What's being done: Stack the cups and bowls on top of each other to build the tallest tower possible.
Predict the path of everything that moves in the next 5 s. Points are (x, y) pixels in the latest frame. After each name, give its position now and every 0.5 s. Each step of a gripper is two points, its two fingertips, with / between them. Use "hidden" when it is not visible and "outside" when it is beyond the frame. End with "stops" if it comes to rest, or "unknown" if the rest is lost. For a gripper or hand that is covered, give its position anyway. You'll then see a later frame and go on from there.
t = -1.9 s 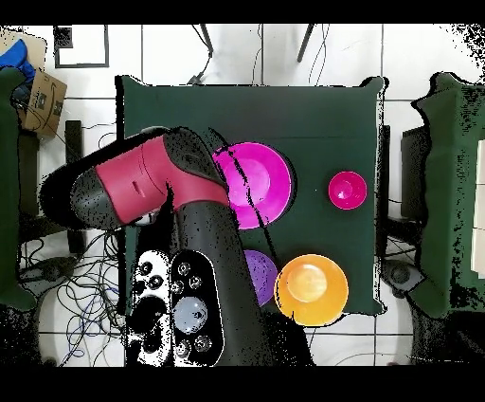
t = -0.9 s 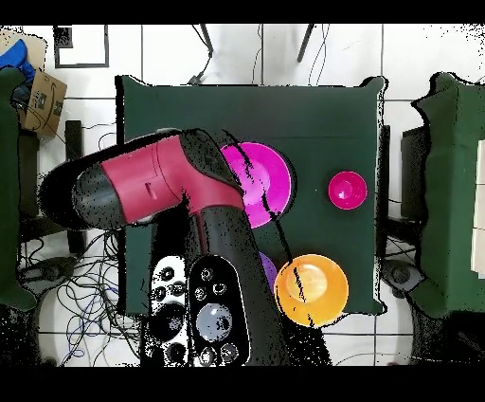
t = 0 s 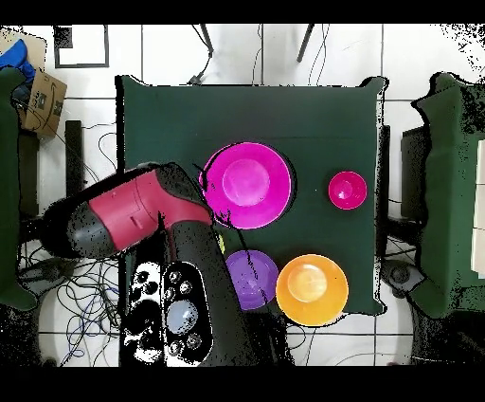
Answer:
gripper: (147, 190)/(164, 192) (149, 211)/(166, 212) (163, 226)/(179, 226) (185, 235)/(200, 235) (200, 238)/(215, 238) (218, 242)/(232, 241) (226, 255)/(240, 254) (231, 260)/(236, 259) (234, 258)/(234, 258) stops

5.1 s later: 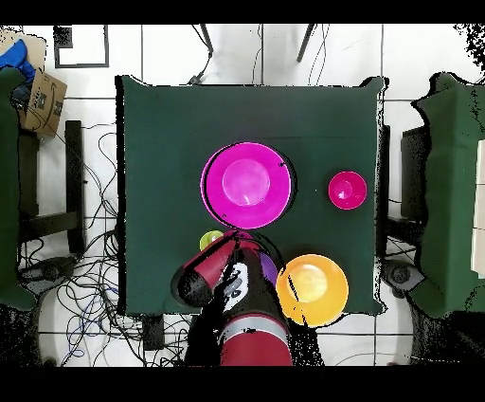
gripper: (235, 260)/(235, 260) (227, 257)/(227, 257) (217, 255)/(217, 255) (207, 257)/(207, 257) (190, 257)/(190, 257) (180, 257)/(185, 256) (177, 253)/(192, 253) (197, 251)/(212, 251) (228, 256)/(241, 255) (233, 254)/(246, 252) (232, 254)/(245, 252)

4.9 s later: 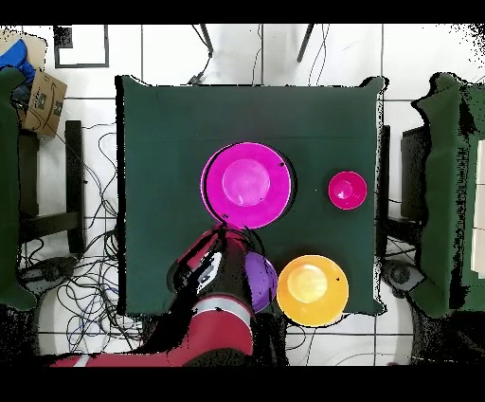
gripper: (232, 254)/(244, 252) (244, 257)/(249, 256) (248, 256)/(248, 256) (247, 251)/(247, 251) (239, 240)/(239, 240) (226, 236)/(226, 236) (210, 233)/(210, 233) (190, 232)/(190, 232) (171, 236)/(171, 236) (159, 238)/(170, 238) (161, 238)/(177, 239)

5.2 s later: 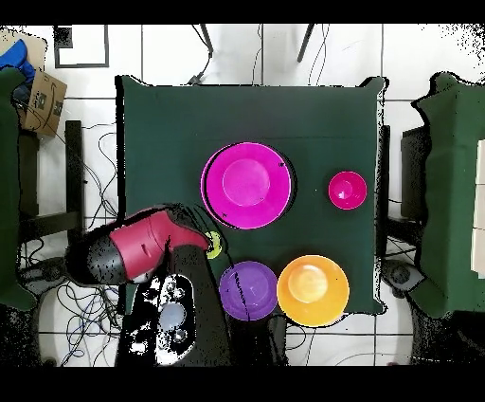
gripper: (165, 239)/(181, 241) (195, 256)/(211, 259) (221, 264)/(237, 265) (239, 268)/(254, 269) (260, 265)/(275, 268) (274, 267)/(289, 269) (269, 271)/(284, 271) (267, 268)/(281, 266) (272, 267)/(286, 264) (280, 267)/(293, 264) (286, 264)/(298, 260)

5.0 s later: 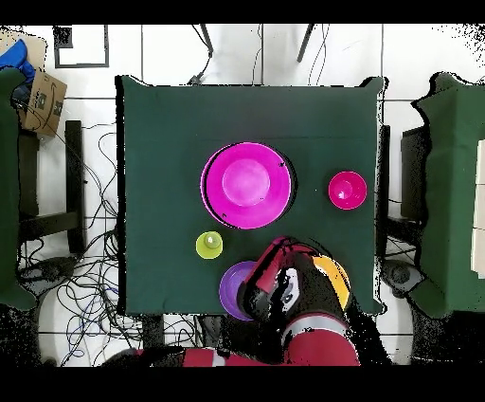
orange bowl: (315, 290) (317, 290) (318, 291) (320, 288) (327, 277) (333, 268) (326, 276) (318, 288) hidden (318, 290) (318, 290)
gripper: (286, 264)/(298, 260) (287, 265)/(300, 261) (289, 266)/(302, 263) (286, 265)/(299, 263) (296, 265)/(296, 265) (295, 265)/(295, 265) (294, 259)/(294, 259) (289, 256)/(303, 256) (291, 255)/(305, 256) (288, 264)/(302, 264) (283, 281)/(296, 280)

